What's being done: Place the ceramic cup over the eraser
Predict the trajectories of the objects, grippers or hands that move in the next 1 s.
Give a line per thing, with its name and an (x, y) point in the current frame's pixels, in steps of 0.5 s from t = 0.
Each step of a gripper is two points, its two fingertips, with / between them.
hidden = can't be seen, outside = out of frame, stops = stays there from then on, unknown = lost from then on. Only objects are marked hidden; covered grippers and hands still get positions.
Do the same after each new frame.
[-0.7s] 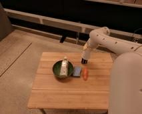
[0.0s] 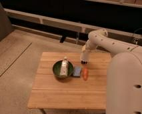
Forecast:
robot's right gripper: (86, 52)/(87, 52) (86, 53)/(87, 53) (82, 54)/(89, 53)

